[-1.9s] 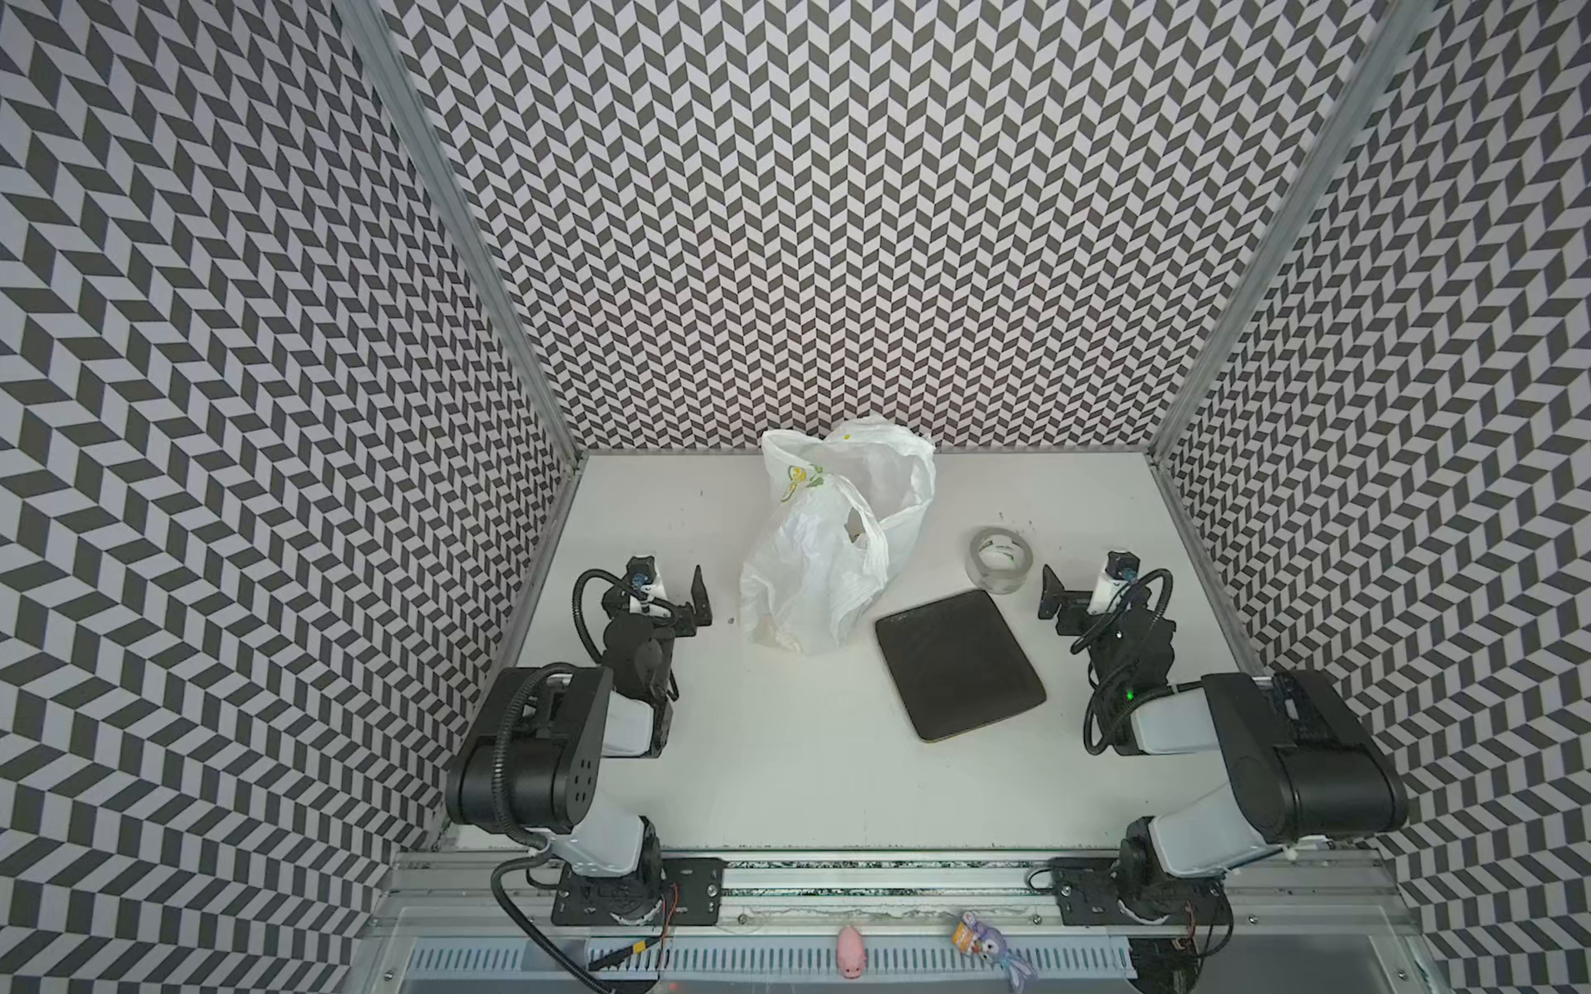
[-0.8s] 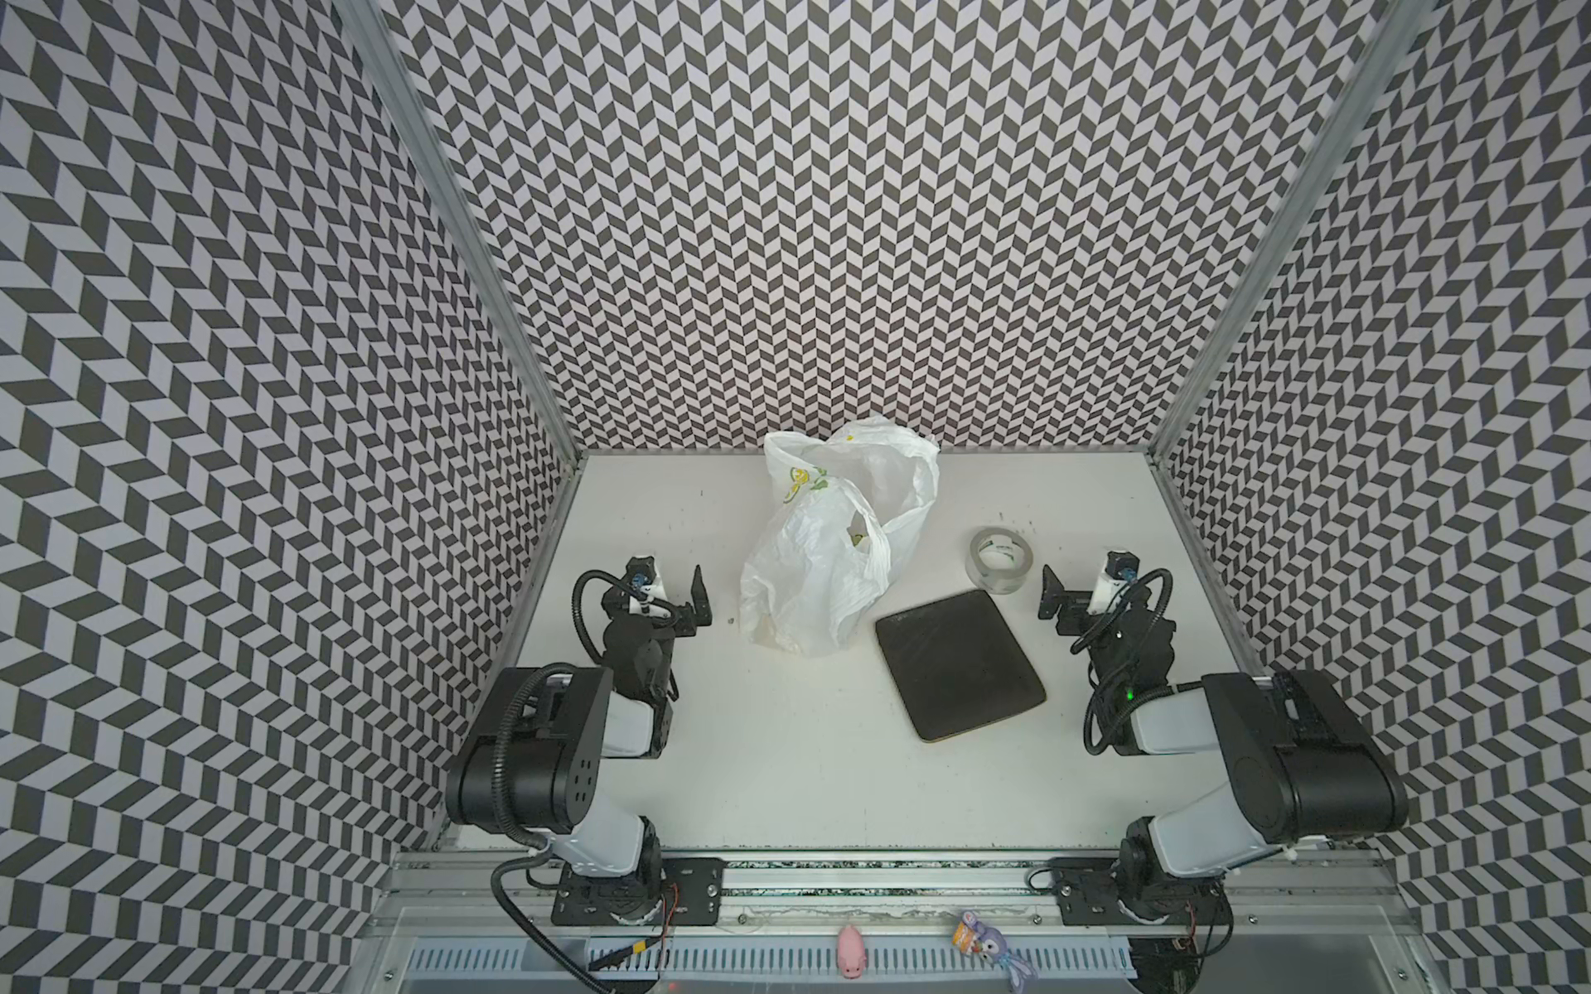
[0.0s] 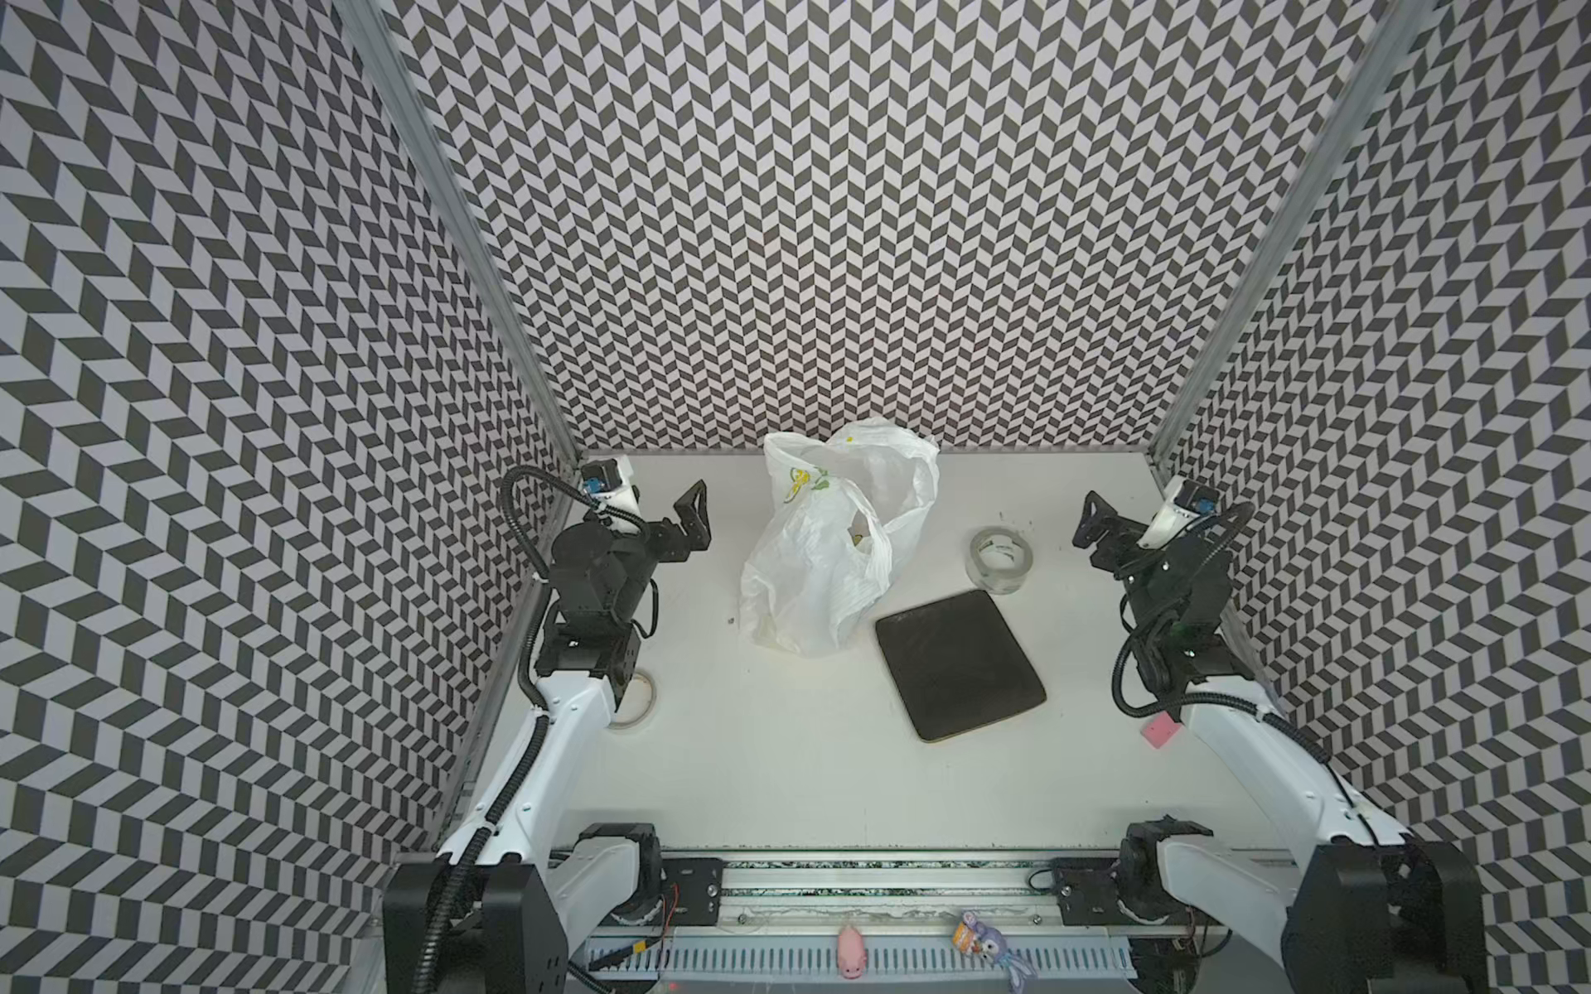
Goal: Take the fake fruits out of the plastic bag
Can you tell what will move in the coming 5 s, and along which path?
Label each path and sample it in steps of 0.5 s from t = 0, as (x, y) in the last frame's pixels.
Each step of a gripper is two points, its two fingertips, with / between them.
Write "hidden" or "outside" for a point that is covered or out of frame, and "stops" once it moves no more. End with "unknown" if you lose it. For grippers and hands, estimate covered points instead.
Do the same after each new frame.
white plastic bag: (838, 534) (838, 534) (838, 534) (838, 534) (842, 532) (851, 534) (850, 531) (822, 512) (795, 480) (794, 455) (830, 530)
large fake strawberry: hidden hidden hidden hidden hidden hidden (840, 579) hidden hidden hidden (800, 563)
green pear: hidden hidden hidden hidden hidden (848, 547) (850, 549) hidden hidden hidden (798, 527)
left gripper: (704, 480)/(621, 487) (823, 495)/(800, 539) (831, 513)/(869, 533) (843, 504)/(892, 519) (861, 527)/(868, 533) (811, 554)/(816, 562) (787, 562)/(792, 570) (745, 502)/(750, 510) (706, 427)/(711, 435) (716, 450)/(721, 458) (770, 585)/(775, 594)
right gripper: (1089, 490)/(1161, 497) (1051, 522)/(1086, 529) (1056, 532)/(1090, 533) (1059, 532)/(1094, 534) (1064, 524)/(1099, 527) (1023, 513)/(1059, 526) (940, 470)/(969, 511) (902, 420)/(920, 442) (868, 350)/(875, 358) (880, 374)/(887, 381) (917, 520)/(925, 525)

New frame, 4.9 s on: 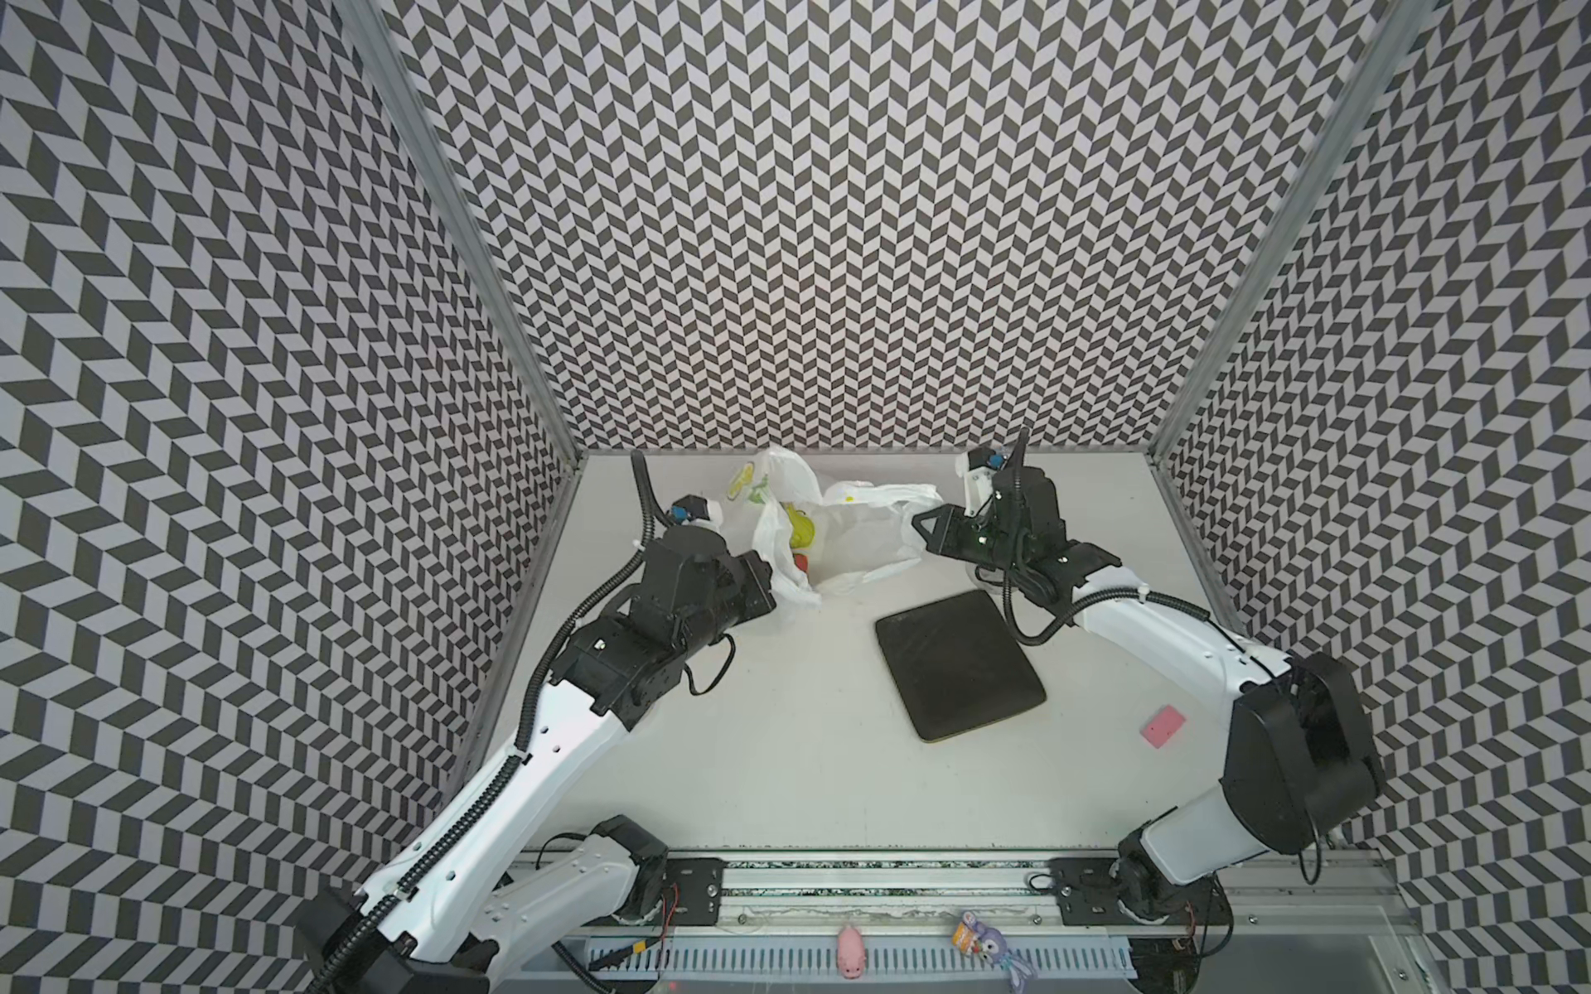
white plastic bag: (828, 527) (837, 543) (844, 557) (837, 557) (828, 560) stops
left gripper: (768, 581)/(773, 591) (779, 597)/(784, 605) (787, 609)/(792, 616) (781, 610)/(786, 617) (763, 621)/(770, 628) (756, 634)/(764, 641) (758, 634)/(766, 641) (764, 626)/(771, 634) (761, 619)/(768, 626) (756, 627)/(763, 634) (753, 631)/(761, 639)
right gripper: (910, 517)/(915, 524) (944, 533)/(967, 528) (945, 554)/(982, 538) (829, 579)/(862, 559) (825, 517)/(838, 512) (826, 476)/(833, 478) (845, 475)/(883, 480) (825, 557)/(845, 556) (808, 599)/(825, 581) (795, 578)/(808, 549) (783, 562)/(796, 528)

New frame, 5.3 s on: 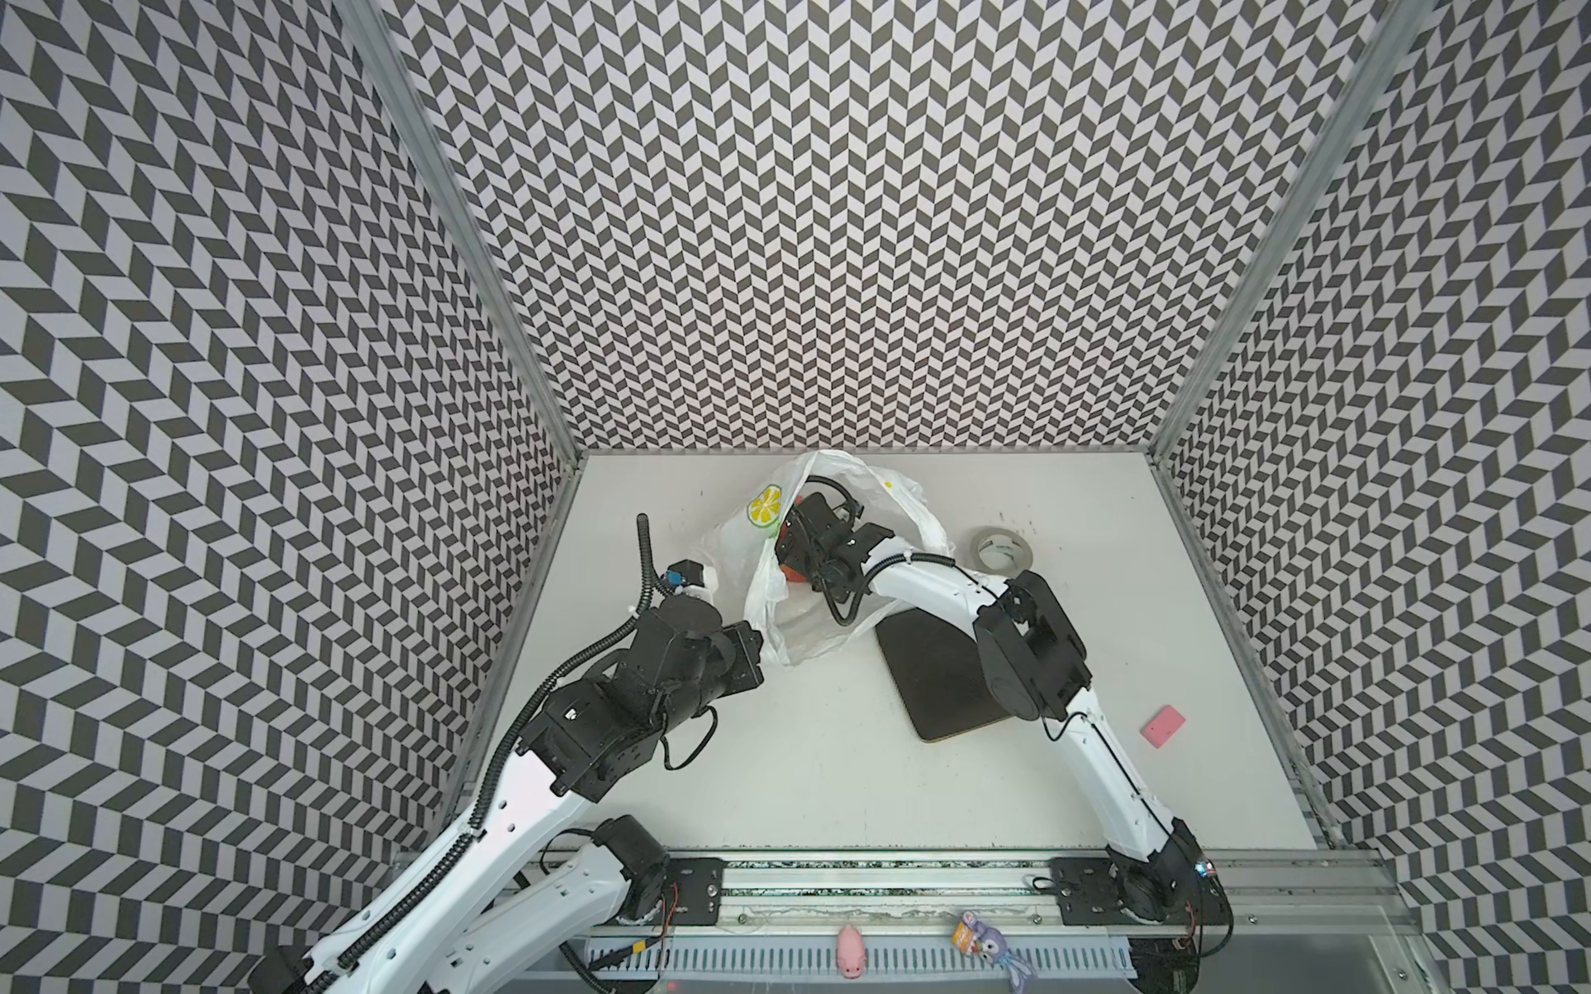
large fake strawberry: (798, 569) hidden hidden (808, 564) (810, 572) hidden hidden hidden hidden hidden (935, 609)
left gripper: (753, 631)/(761, 639) (756, 631)/(763, 639) (756, 632)/(764, 640) (758, 636)/(766, 644) (761, 636)/(768, 644) (761, 634)/(768, 641) (763, 626)/(771, 634) (766, 624)/(773, 631) (773, 614)/(781, 621) (771, 603)/(779, 610) (766, 599)/(773, 607)
right gripper: (778, 557)/(793, 524) (783, 567)/(795, 524) (791, 565)/(801, 515) (793, 552)/(810, 517) (795, 564)/(808, 524) (795, 562)/(806, 531) (795, 562)/(805, 532) (798, 559)/(808, 532) (798, 542)/(810, 517) (832, 558)/(855, 534) (917, 622)/(948, 597)

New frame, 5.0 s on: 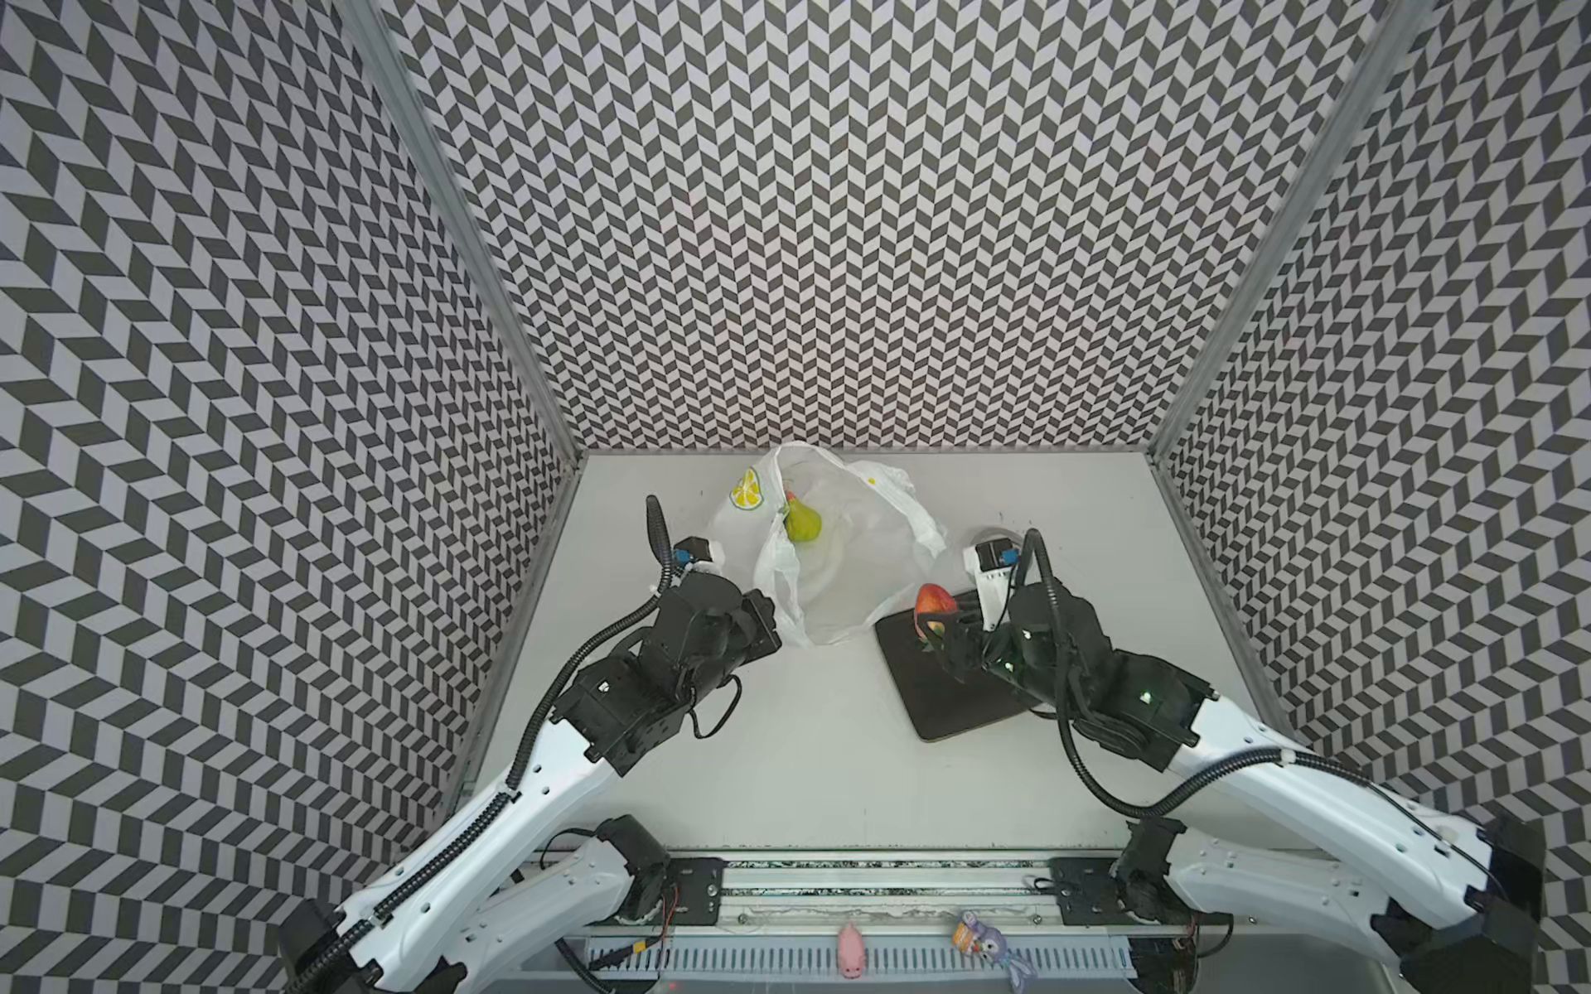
large fake strawberry: (935, 609) (942, 696) stops
left gripper: (766, 599)/(773, 606) (766, 601)/(773, 609) (776, 601)/(783, 609) (776, 602)/(783, 610) (771, 610)/(778, 617) (757, 625)/(765, 632) (748, 635)/(756, 643) (749, 638)/(756, 645) (752, 635)/(759, 643) (753, 630)/(761, 637) (753, 620)/(761, 627)
right gripper: (922, 626)/(955, 601) (932, 711)/(955, 686) (930, 713)/(955, 691) (923, 699)/(958, 674) (877, 642)/(904, 622) (793, 604)/(816, 581) (779, 606)/(792, 574) (786, 583)/(795, 562) (789, 577)/(795, 565) (792, 574)/(797, 569) (820, 572)/(825, 570)

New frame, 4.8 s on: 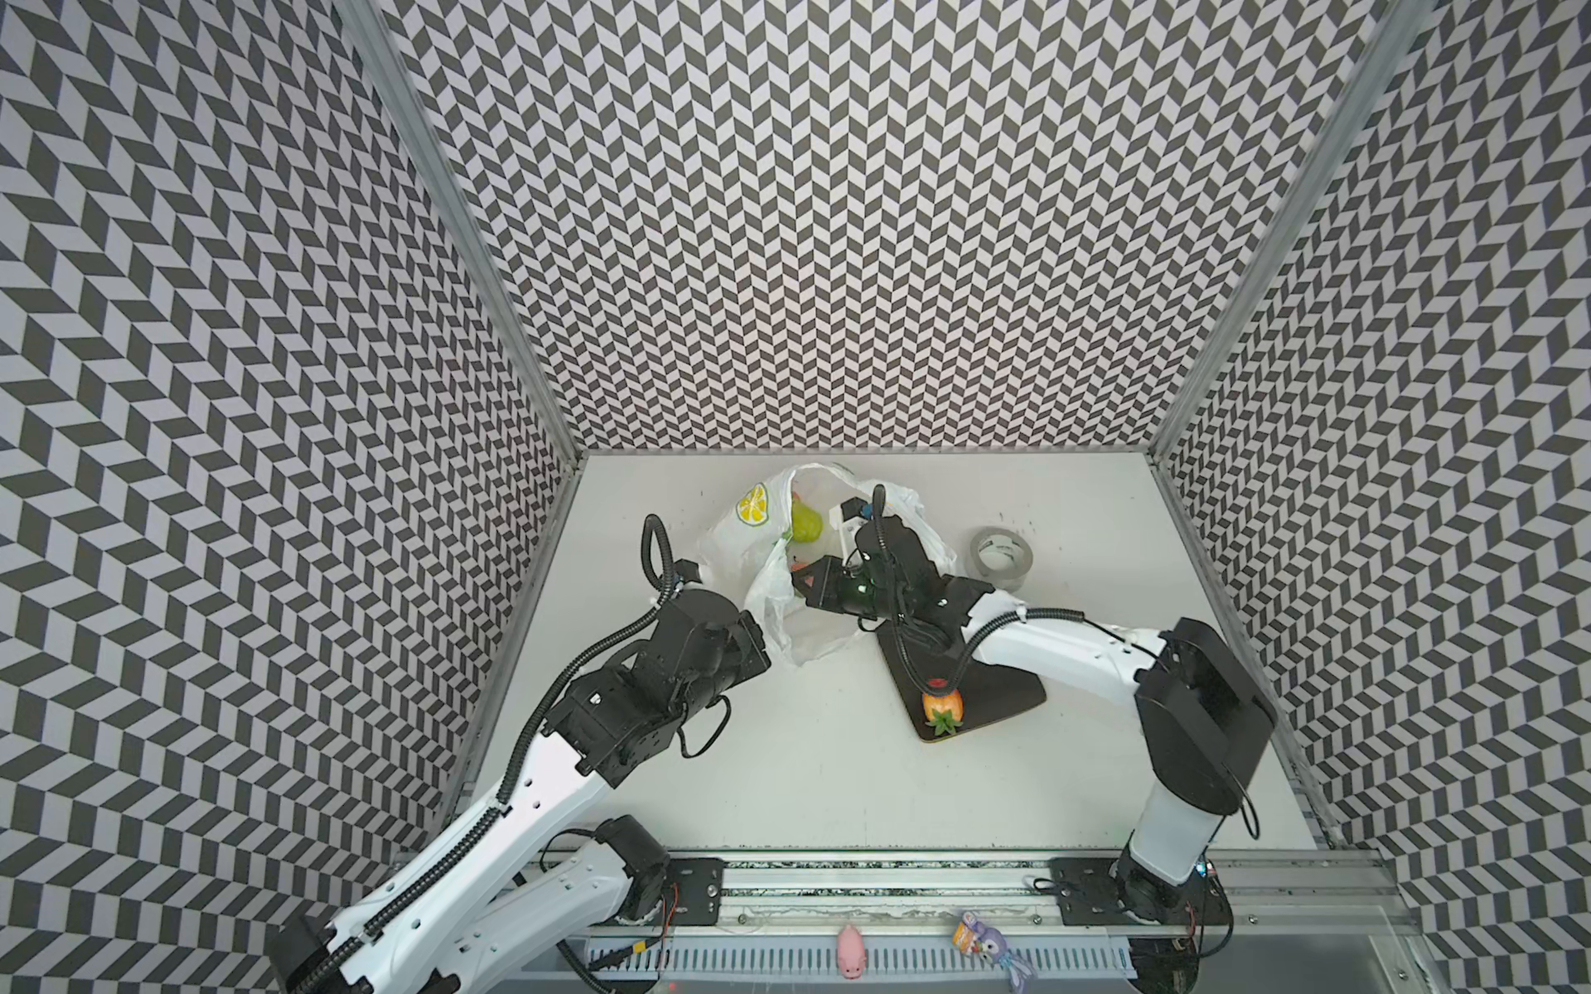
yellow lemon with leafy stem: hidden (838, 567) (987, 629) (999, 655) (991, 672) stops
right gripper: (793, 574)/(798, 572) (860, 569)/(865, 567) (1007, 634)/(1012, 629) (1023, 660)/(1028, 655) (1018, 677)/(1023, 672) (1029, 678)/(1044, 663) (1057, 644)/(1091, 626) (900, 644)/(927, 626) (781, 606)/(808, 586) (779, 592)/(803, 571) (777, 578)/(798, 556)

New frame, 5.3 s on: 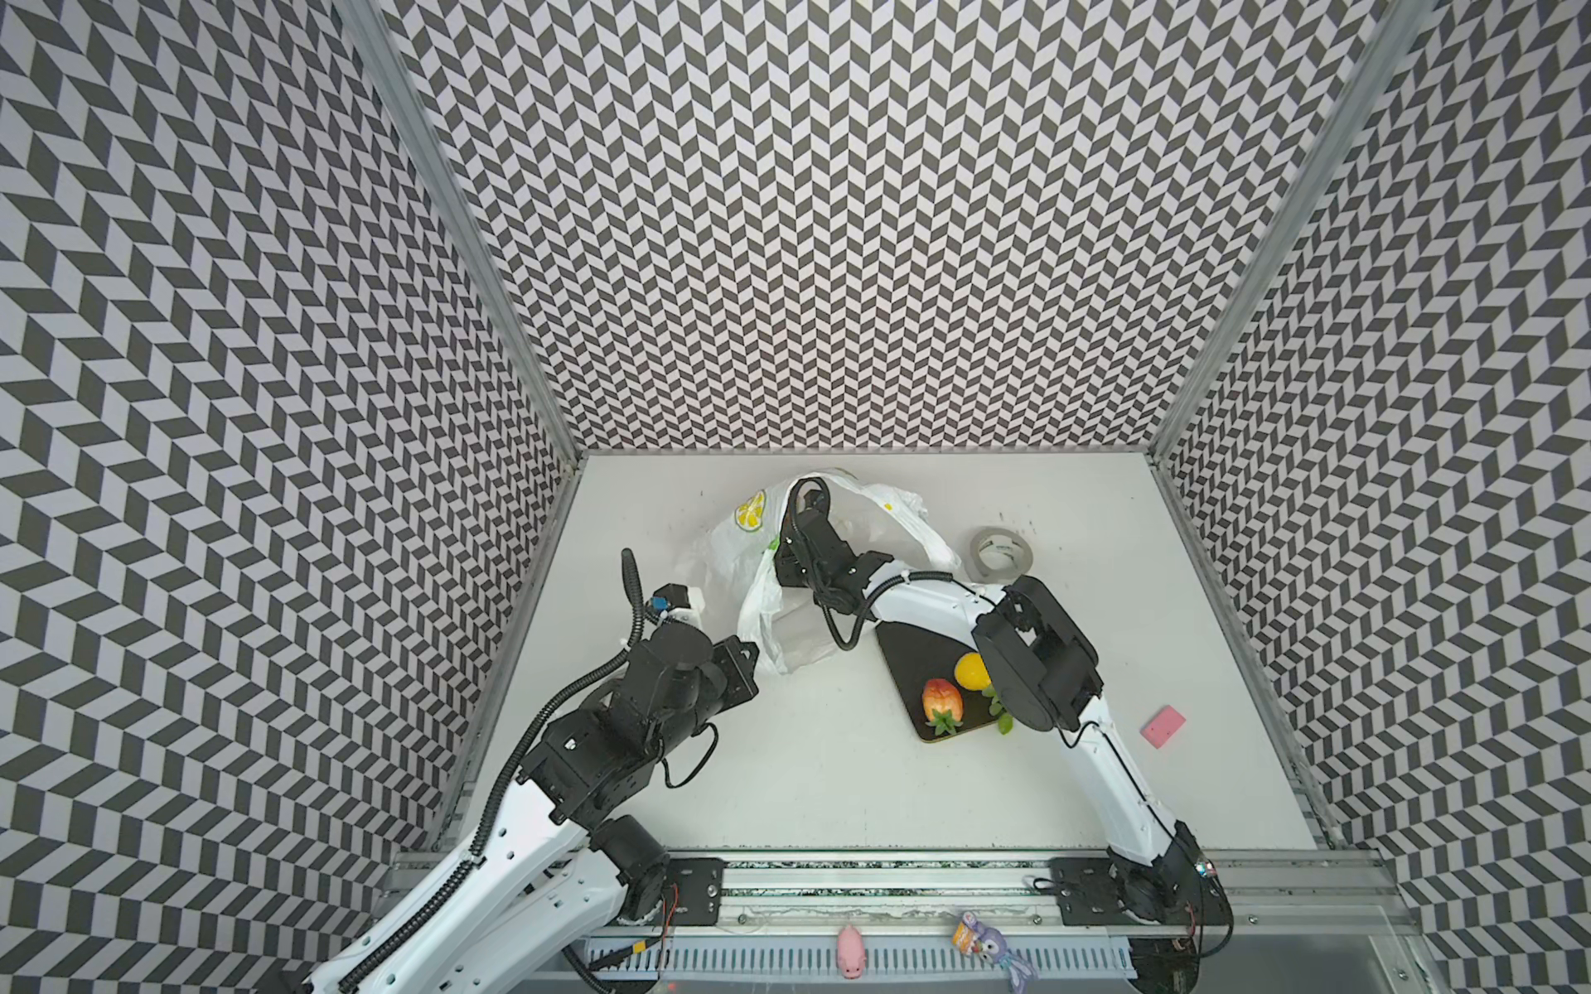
right gripper: (776, 569)/(795, 547) (776, 569)/(795, 548) (775, 569)/(794, 551) (773, 569)/(791, 554) (781, 564)/(798, 552) (806, 587)/(823, 577) (932, 636)/(950, 626) (937, 657)/(954, 646) (923, 660)/(941, 646) (911, 654)/(936, 638) (910, 644)/(942, 626)

